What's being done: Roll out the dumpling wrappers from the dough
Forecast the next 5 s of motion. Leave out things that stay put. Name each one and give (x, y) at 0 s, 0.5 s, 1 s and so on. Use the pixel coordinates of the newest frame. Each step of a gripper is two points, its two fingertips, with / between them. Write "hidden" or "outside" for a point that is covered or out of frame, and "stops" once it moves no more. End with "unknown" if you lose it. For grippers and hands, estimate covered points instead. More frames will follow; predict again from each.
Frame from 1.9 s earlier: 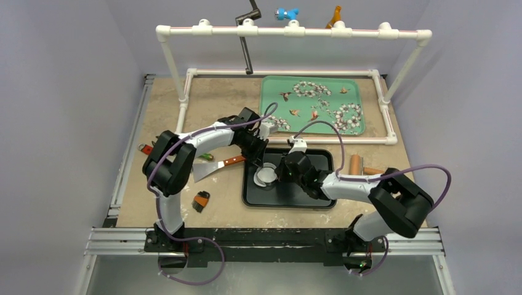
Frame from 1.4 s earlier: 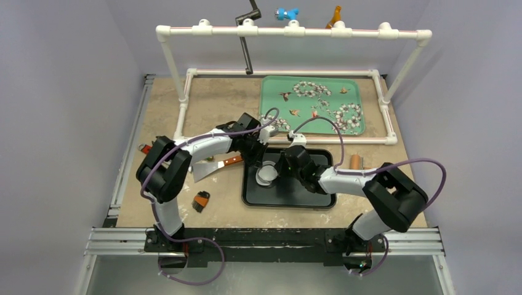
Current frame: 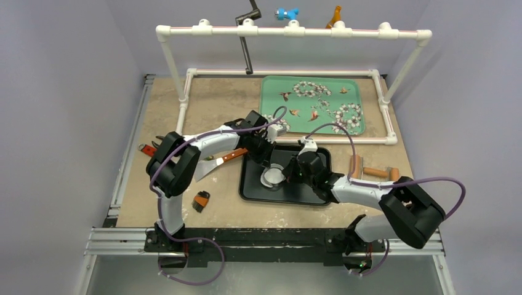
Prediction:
metal ring cutter: (274, 175) (267, 168) (280, 165) stops
flat white dough: (272, 178) (266, 170) (279, 167) stops
spatula with wooden handle: (219, 161) (215, 163) (217, 163) (217, 163) (217, 163) (220, 160) (231, 153) (237, 154) (263, 145) (305, 135) (314, 147)
robot's left gripper: (268, 166)/(269, 166) (261, 161)/(261, 162) (262, 161)/(266, 167) (235, 147)/(243, 160) (228, 151)/(232, 162) (232, 156)/(233, 160) (246, 145)/(247, 150) (251, 148)/(252, 152) (254, 134)/(261, 152) (269, 150)/(272, 160) (284, 168)/(286, 177)
robot's right gripper: (283, 171)/(284, 171) (277, 160)/(278, 160) (290, 160)/(291, 160) (282, 160)/(295, 159) (278, 147)/(297, 143) (279, 143)/(297, 139) (258, 136)/(267, 136) (252, 139)/(254, 139) (275, 133)/(277, 133) (325, 117)/(328, 118) (332, 131)/(335, 132)

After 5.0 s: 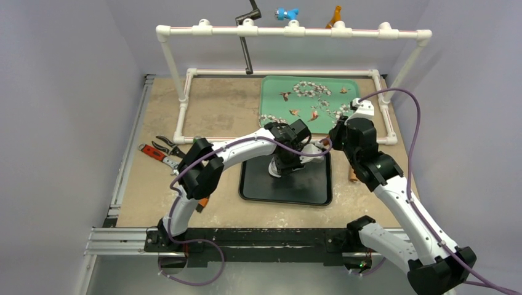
spatula with wooden handle: (315, 148) (311, 153) (309, 156) (309, 156) (311, 153) (313, 154) (311, 157) (315, 159) (314, 160) (312, 161) (309, 161)
robot's left gripper: (284, 168)/(286, 176) (283, 173)/(284, 177) (283, 176)/(283, 177) (281, 176)/(282, 180) (282, 175)/(282, 180) (287, 175)/(287, 178) (284, 180)/(284, 183) (285, 171)/(286, 180) (284, 166)/(286, 175) (284, 173)/(284, 173) (274, 175)/(274, 176)
robot's right gripper: (331, 131)/(334, 132) (323, 141)/(326, 141) (324, 143)/(327, 143) (322, 144)/(325, 144) (318, 143)/(321, 143) (322, 144)/(324, 144) (323, 147)/(326, 148) (327, 145)/(329, 145) (329, 148)/(332, 149) stops

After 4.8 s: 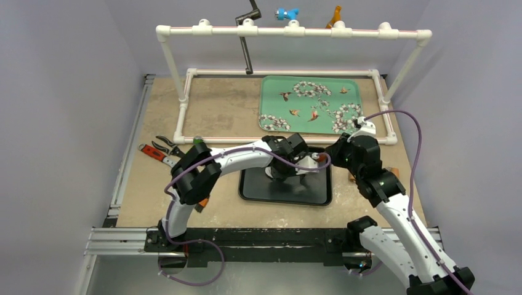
metal ring cutter: (277, 168) (273, 169) (269, 170) (264, 173) (260, 177) (261, 180) (261, 180) (258, 179) (263, 178) stops
flat white dough: (277, 169) (272, 170) (268, 171) (264, 173) (260, 177) (261, 181) (261, 181) (258, 179) (263, 178) stops
spatula with wooden handle: (311, 161) (306, 160) (301, 159) (302, 157) (308, 153) (296, 156) (289, 156) (286, 156) (297, 152) (305, 152) (305, 153)
short white dough scrap: hidden hidden hidden hidden hidden hidden (280, 170) (279, 170) (289, 167) (298, 165) (299, 166)
robot's left gripper: (280, 176)/(280, 176) (270, 178)/(270, 179) (268, 180)/(268, 181) (267, 182)/(267, 182) (259, 187)/(258, 189) (259, 175)/(258, 184) (252, 165)/(257, 173) (254, 171)/(255, 172) (260, 169)/(260, 170) (268, 158)/(269, 164) (275, 178)/(277, 188)
robot's right gripper: (328, 148)/(331, 149) (315, 150)/(318, 151) (312, 149)/(314, 150) (317, 141)/(319, 141) (325, 137)/(328, 138) (312, 138)/(314, 138) (298, 141)/(300, 140) (294, 141)/(297, 141) (314, 135)/(317, 135) (323, 137)/(326, 137) (321, 136)/(324, 137)

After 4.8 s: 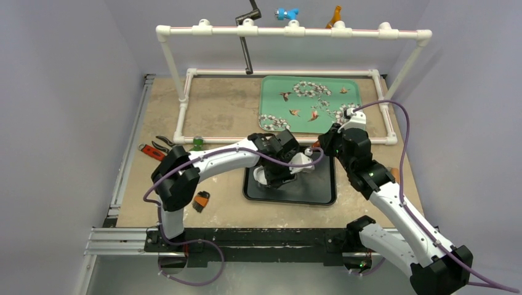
spatula with wooden handle: (305, 152) (305, 153) (306, 154) (304, 154) (298, 153) (301, 154) (293, 156) (288, 158) (290, 158) (301, 154) (301, 154)
short white dough scrap: (299, 166) (299, 166) (299, 166) (299, 166) (295, 165) (291, 162) (289, 163) (289, 164) (289, 164) (294, 165) (303, 162)
long white dough scrap: (256, 172) hidden hidden hidden hidden (263, 170) (264, 170) (264, 169) (266, 170) (273, 175) (274, 175)
robot's left gripper: (275, 176)/(277, 186) (274, 181)/(275, 185) (260, 191)/(260, 192) (258, 183)/(254, 189) (263, 168)/(260, 177) (254, 159)/(259, 167) (258, 166)/(261, 170) (259, 169)/(260, 169) (258, 169)/(259, 170) (260, 171)/(260, 172) (265, 169)/(265, 171)
robot's right gripper: (321, 136)/(324, 137) (321, 137)/(324, 137) (320, 137)/(323, 137) (320, 137)/(323, 137) (310, 135)/(312, 135) (311, 137)/(314, 137) (305, 135)/(308, 135) (296, 145)/(299, 145) (297, 145)/(299, 145) (312, 137)/(315, 138) (309, 138)/(312, 138)

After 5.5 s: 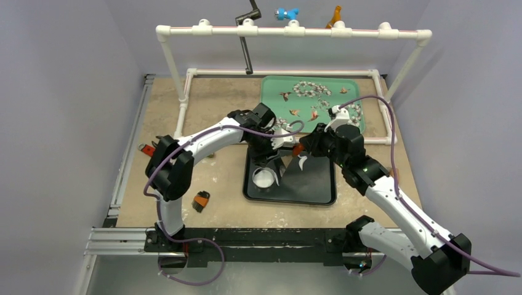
metal ring cutter: (263, 178) (259, 178) (259, 178) (260, 175) (262, 170) (263, 169) (266, 167) stops
flat white dough: (263, 178) (259, 178) (259, 178) (260, 175) (262, 171) (263, 170) (266, 168) stops
spatula with wooden handle: (292, 156) (283, 156) (283, 154) (304, 150) (308, 149) (303, 151) (287, 155) (286, 154) (288, 149) (288, 146) (283, 149)
long white dough scrap: (275, 176) (273, 178) (272, 178) (289, 167) stops
robot's left gripper: (263, 157)/(265, 167) (252, 168)/(257, 174) (254, 169)/(254, 170) (255, 168)/(255, 168) (261, 160)/(261, 161) stops
robot's right gripper: (302, 139)/(304, 139) (291, 139)/(294, 138) (292, 137)/(294, 137) (316, 134)/(319, 134) (323, 131)/(326, 132) (312, 134)/(315, 134) (301, 137)/(303, 137) (298, 139)/(300, 139) (305, 133)/(308, 133) (302, 132)/(305, 131) (291, 134)/(294, 133)

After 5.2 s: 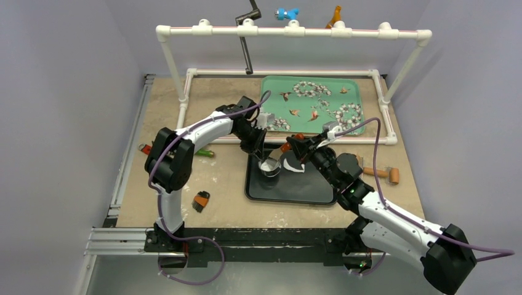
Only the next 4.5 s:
spatula with wooden handle: (281, 150) (285, 146) (302, 145) (307, 151) (292, 165) (292, 167) (294, 168) (297, 167) (296, 162) (289, 153)
robot's left gripper: (262, 159)/(263, 160) (263, 158)/(263, 158) (261, 159)/(262, 159) (258, 154)/(259, 154) (258, 153)/(259, 154) (260, 162)/(261, 162) (262, 162)/(262, 162) (262, 160)/(262, 160) (253, 154)/(253, 154) (258, 158)/(258, 159)
robot's right gripper: (288, 137)/(290, 136) (294, 132)/(296, 131) (317, 123)/(320, 124) (316, 138)/(318, 139) (303, 149)/(305, 150) (309, 152)/(310, 153) (311, 154)/(312, 155) (316, 154)/(317, 155) (322, 138)/(324, 138) (306, 139)/(308, 138)

